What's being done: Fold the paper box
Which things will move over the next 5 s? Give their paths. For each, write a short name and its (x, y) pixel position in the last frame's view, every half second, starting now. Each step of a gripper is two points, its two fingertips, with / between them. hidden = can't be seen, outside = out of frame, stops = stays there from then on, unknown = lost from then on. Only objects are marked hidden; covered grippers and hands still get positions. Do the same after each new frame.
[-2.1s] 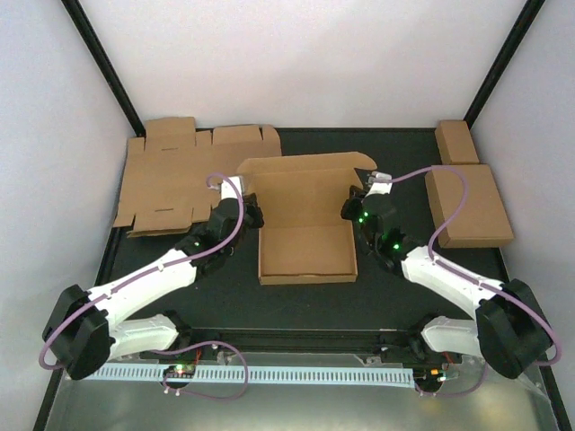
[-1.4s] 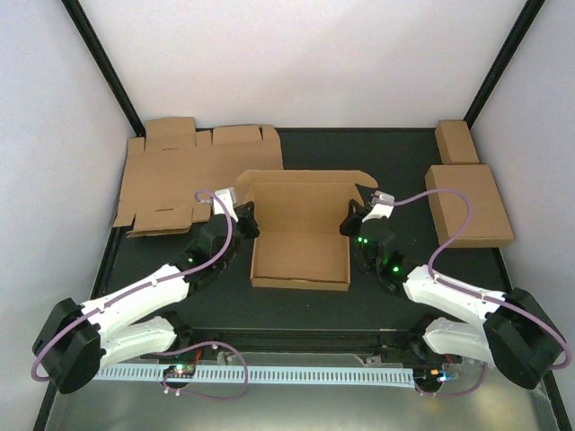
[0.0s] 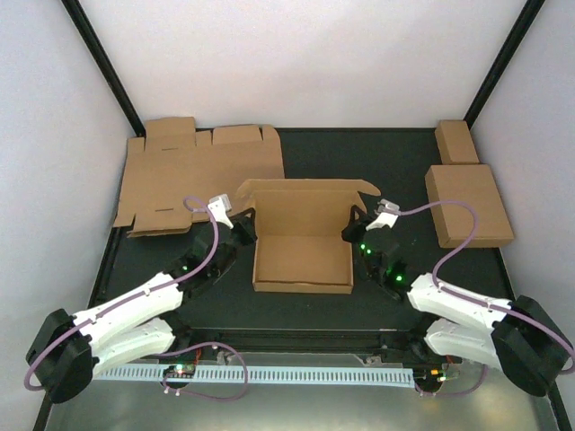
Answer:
brown cardboard box with lid flap: (304, 234) (304, 230) (304, 230) (305, 222) (305, 222) (305, 223) (305, 224) (304, 226) (303, 228) (303, 230) (303, 234)
robot's left gripper: (254, 212)/(254, 212) (255, 207)/(255, 207) (255, 207)/(256, 207) (257, 208)/(258, 208) (258, 211)/(259, 210) (249, 230)/(262, 227) (226, 235)/(255, 236) (217, 200)/(251, 207) (240, 162)/(271, 179) (288, 177)/(301, 192) (296, 193)/(306, 210)

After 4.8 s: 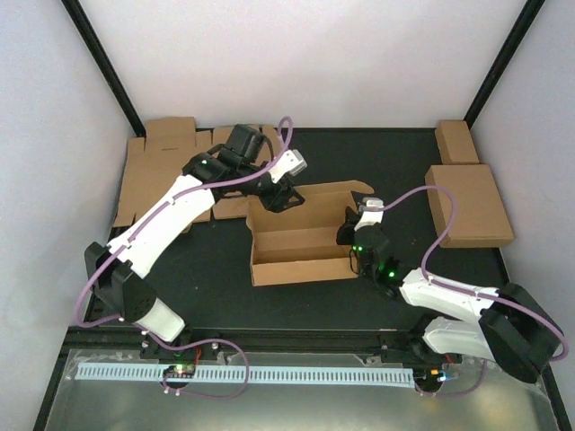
brown cardboard box with lid flap: (303, 233) (303, 236) (302, 239) (304, 243) (310, 248) (307, 251) (302, 252) stops
robot's left gripper: (294, 188)/(303, 202) (292, 193)/(299, 208) (295, 191)/(302, 205) (302, 198)/(302, 198) (309, 210)/(310, 210) (313, 228)/(313, 229) (312, 242)/(312, 243) (312, 262)/(315, 267) (311, 261)/(319, 274) (303, 242)/(326, 269) (239, 231)/(269, 235)
robot's right gripper: (348, 209)/(348, 209) (346, 209)/(346, 209) (345, 209)/(345, 209) (341, 212)/(347, 211) (340, 219)/(360, 217) (341, 236)/(367, 230) (346, 241)/(373, 233) (353, 246)/(381, 239) (357, 237)/(387, 231) (341, 215)/(369, 211) (338, 215)/(364, 215)

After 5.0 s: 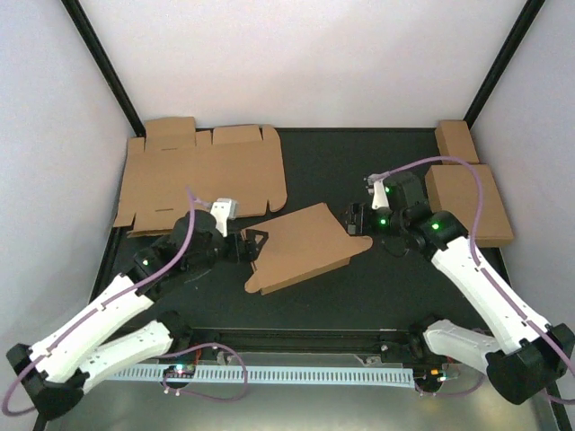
robot's left gripper: (238, 232)/(267, 235) (250, 249)/(271, 245) (260, 265)/(277, 256) (265, 265)/(279, 257) (251, 258)/(272, 249) (240, 274)/(262, 263) (248, 276)/(269, 267) (249, 277)/(268, 269) (253, 273)/(269, 268) (260, 264)/(273, 262) (261, 258)/(273, 258)
robot's right gripper: (338, 216)/(363, 216) (331, 235)/(354, 236) (326, 237)/(347, 238) (323, 240)/(341, 242) (323, 241)/(342, 244) (323, 242)/(341, 244) (321, 244)/(336, 247) (326, 251)/(340, 252) (333, 245)/(352, 245) (343, 245)/(362, 245) (344, 247)/(361, 248)

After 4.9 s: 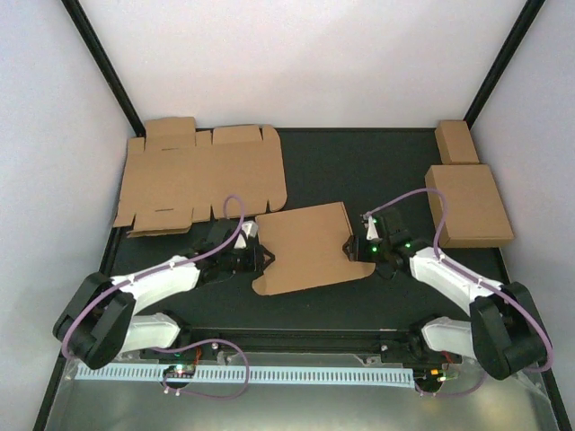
robot's left gripper: (262, 259)/(274, 258) (260, 234)/(282, 245) (281, 236)/(300, 260) (281, 255)/(285, 259) (280, 262)/(280, 262) (290, 235)/(307, 264) (314, 237)/(322, 275) (334, 241)/(336, 279) (346, 244)/(345, 281) (350, 245)/(349, 281) (351, 239)/(350, 275)
robot's right gripper: (344, 248)/(361, 249) (346, 235)/(364, 235) (344, 233)/(360, 231) (331, 242)/(332, 242) (330, 251)/(331, 251) (333, 246)/(333, 246) (335, 240)/(335, 240) (336, 241)/(337, 240) (337, 240)/(337, 240) stops

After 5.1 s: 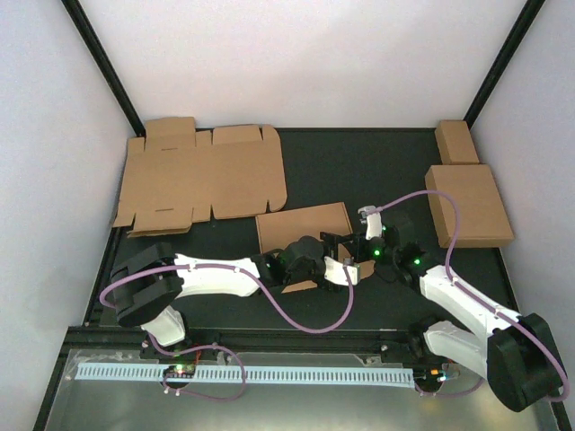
robot's left gripper: (351, 239)/(351, 275) (350, 238)/(351, 275) (350, 238)/(351, 275) (350, 239)/(350, 275) (350, 239)/(350, 275) (350, 239)/(350, 275) (350, 238)/(350, 274) (341, 240)/(343, 276) (327, 231)/(335, 269) (273, 228)/(298, 255) (235, 245)/(264, 251)
robot's right gripper: (341, 239)/(341, 239) (339, 239)/(340, 239) (339, 239)/(339, 239) (339, 240)/(340, 239) (340, 239)/(341, 239) (340, 239)/(341, 239) (341, 239)/(341, 239) (341, 238)/(342, 238) (348, 237)/(349, 237) (348, 244)/(360, 242) (337, 243)/(362, 242)

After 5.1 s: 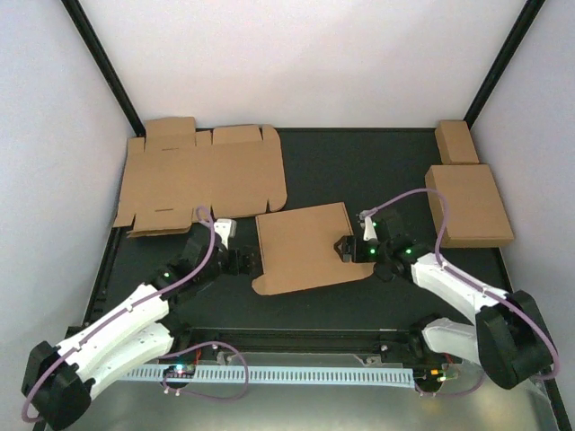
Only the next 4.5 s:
brown cardboard box with lid flap: (308, 249) (293, 255) (293, 255) (293, 255) (292, 257) (298, 267) (305, 278) stops
robot's left gripper: (230, 247)/(259, 249) (228, 249)/(255, 247) (231, 251)/(257, 251) (232, 255)/(257, 254) (235, 252)/(260, 251) (251, 256)/(272, 257) (257, 270)/(275, 272) (246, 251)/(267, 255) (246, 247)/(267, 251) (253, 255)/(271, 258)
robot's right gripper: (334, 246)/(358, 246) (322, 272)/(340, 270) (328, 233)/(352, 231) (311, 212)/(332, 210) (317, 223)/(339, 221) (330, 237)/(353, 236) (335, 243)/(358, 243) (339, 244)/(364, 242) (332, 227)/(357, 225) (325, 225)/(348, 224)

